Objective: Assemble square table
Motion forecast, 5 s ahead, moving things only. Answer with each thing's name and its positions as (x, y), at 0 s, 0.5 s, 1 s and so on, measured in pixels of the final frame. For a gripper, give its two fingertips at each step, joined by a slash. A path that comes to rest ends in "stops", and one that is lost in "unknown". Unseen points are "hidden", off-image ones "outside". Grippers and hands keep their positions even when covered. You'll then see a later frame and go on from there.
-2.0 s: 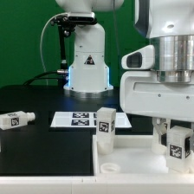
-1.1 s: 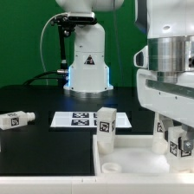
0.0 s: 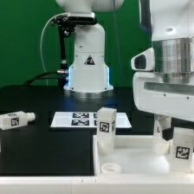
gripper: (171, 139)/outside (161, 142)/outside (173, 142)/(190, 145) (179, 142)/(185, 148) (179, 141)/(187, 147) (168, 140)/outside (162, 144)/outside (167, 144)/outside (172, 144)/(189, 147) (176, 142)/(182, 148) (180, 141)/(180, 148)

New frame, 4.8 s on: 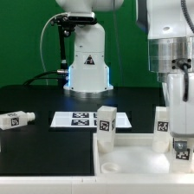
gripper: (179, 141)/(181, 148) (180, 141)/(179, 148) (173, 116)/(174, 126) (172, 119)/(173, 130) (127, 109)/(134, 116) (113, 105)/(132, 110) (58, 99)/(77, 102) (51, 99)/(69, 103) (30, 102)/(47, 106) (27, 99)/(42, 105) (16, 94)/(29, 100)

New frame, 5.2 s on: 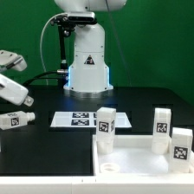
white table leg with tags: (16, 120) (16, 120) (16, 120) (16, 120) (16, 120) (17, 117) (20, 104) (26, 98) (52, 99) (81, 102) (110, 106)
gripper: (16, 96)/(28, 102) (11, 107)/(22, 114) (7, 106)/(18, 112) (8, 112)/(18, 119) (11, 114)/(20, 120) (15, 112)/(20, 115) (21, 98)/(28, 98) (24, 97)/(33, 98) (30, 99)/(40, 99) (87, 98)/(101, 98) (106, 106)/(122, 107)

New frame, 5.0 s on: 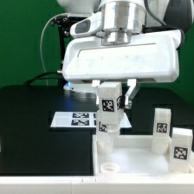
white table leg with tags: (110, 106) (114, 116) (118, 126) (117, 133) (112, 138) (112, 141) (113, 144) (113, 144) (113, 144) (113, 144) (111, 144)
gripper: (106, 106)/(122, 107) (95, 113)/(113, 114) (107, 122)/(125, 124) (110, 133)/(127, 135) (102, 137)/(120, 139) (106, 143)/(123, 145) (104, 143)/(125, 146) (95, 142)/(134, 148) (98, 134)/(139, 137) (89, 130)/(131, 134) (101, 131)/(117, 135)

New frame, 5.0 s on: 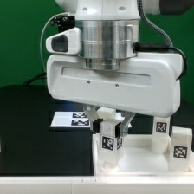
white table leg with tags: (181, 150) (181, 150) (182, 151) (182, 151) (182, 151) (182, 151) (175, 149) (178, 150) (179, 151) stops
white table leg with tags: (111, 144) (112, 145) (113, 146) (113, 146) (113, 146) (113, 146) (105, 144) (107, 145) (109, 146) (110, 147) (111, 149)
white square tabletop: (141, 156) (140, 156) (142, 157) (142, 157) (142, 157) (142, 157) (136, 156) (138, 156) (139, 157) stops
gripper: (101, 131)/(117, 135) (102, 131)/(110, 137) (105, 130)/(105, 137) (105, 129)/(125, 143) (98, 131)/(129, 142) (93, 131)/(131, 137) (96, 133)/(118, 135) (100, 135)/(116, 138) (109, 136)/(116, 142) (111, 136)/(117, 144) (109, 134)/(120, 147)

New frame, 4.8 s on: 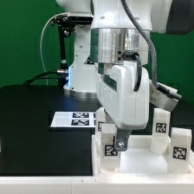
gripper: (110, 134)/(119, 146) (112, 136)/(122, 149) (97, 136)/(129, 145) (91, 135)/(132, 139) (98, 133)/(126, 136) (108, 131)/(120, 136) (118, 132)/(118, 137) (116, 130)/(121, 139) (102, 130)/(132, 141) (97, 130)/(134, 139) (110, 133)/(123, 138)

